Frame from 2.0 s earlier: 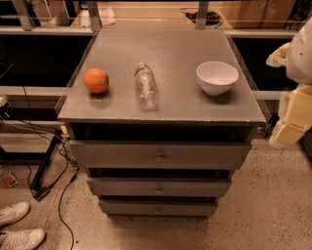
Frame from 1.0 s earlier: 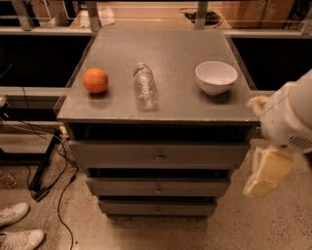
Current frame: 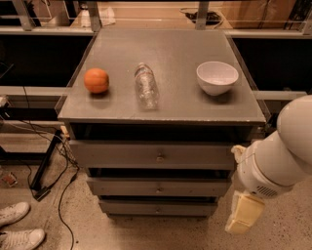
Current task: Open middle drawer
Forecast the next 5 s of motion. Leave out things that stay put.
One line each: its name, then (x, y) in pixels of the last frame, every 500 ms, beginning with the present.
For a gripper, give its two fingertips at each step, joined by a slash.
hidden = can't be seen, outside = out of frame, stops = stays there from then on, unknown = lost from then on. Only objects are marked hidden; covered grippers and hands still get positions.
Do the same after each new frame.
robot gripper: (233, 149)/(231, 230) (227, 167)/(224, 244) (220, 181)/(213, 248) (217, 178)/(208, 242) (215, 180)/(204, 243) (206, 182)/(192, 239) (203, 183)/(188, 237) (197, 184)/(182, 235) (193, 182)/(178, 230) (190, 178)/(175, 223) (188, 175)/(173, 218)

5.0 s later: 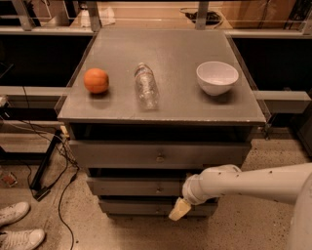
robot gripper: (188, 175)/(173, 218) (187, 176)/(173, 218) (186, 177)/(173, 219) (189, 180)/(175, 226) (191, 183)/(177, 230) (198, 196)/(185, 245) (206, 203)/(192, 248) (205, 199)/(190, 248) (204, 194)/(187, 242) (203, 191)/(186, 237) (202, 185)/(185, 231)

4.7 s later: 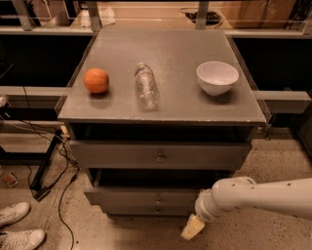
robot gripper: (202, 191)/(185, 237) (201, 182)/(185, 228) (200, 181)/(184, 227) (196, 184)/(181, 229) (196, 187)/(181, 233) (197, 188)/(183, 236) (199, 190)/(184, 239) (201, 193)/(185, 242) (203, 194)/(186, 244) (200, 189)/(183, 237) (196, 183)/(180, 230)

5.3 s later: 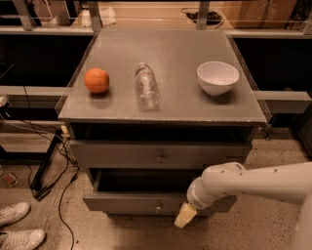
robot gripper: (194, 180)/(178, 225) (194, 185)/(180, 229) (194, 187)/(181, 231) (195, 189)/(182, 234) (198, 191)/(185, 239) (199, 192)/(186, 241) (201, 195)/(188, 246) (203, 196)/(189, 247) (202, 195)/(188, 245) (199, 193)/(185, 242) (195, 191)/(183, 239)

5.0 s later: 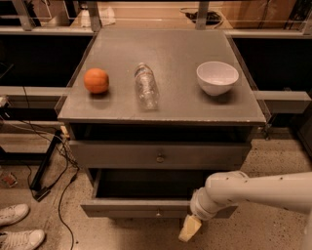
robot gripper: (195, 191)/(183, 239) (196, 193)/(185, 242) (198, 194)/(187, 244) (200, 195)/(189, 245) (200, 195)/(189, 245) (200, 195)/(189, 245) (201, 195)/(190, 245) stops

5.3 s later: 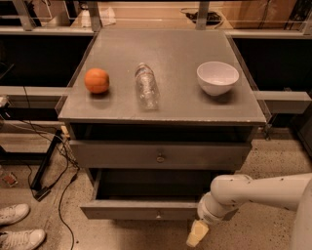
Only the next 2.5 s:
robot gripper: (203, 195)/(191, 245) (204, 194)/(191, 244) (204, 190)/(192, 239) (210, 191)/(198, 237) (231, 206)/(216, 245) (245, 216)/(228, 248)

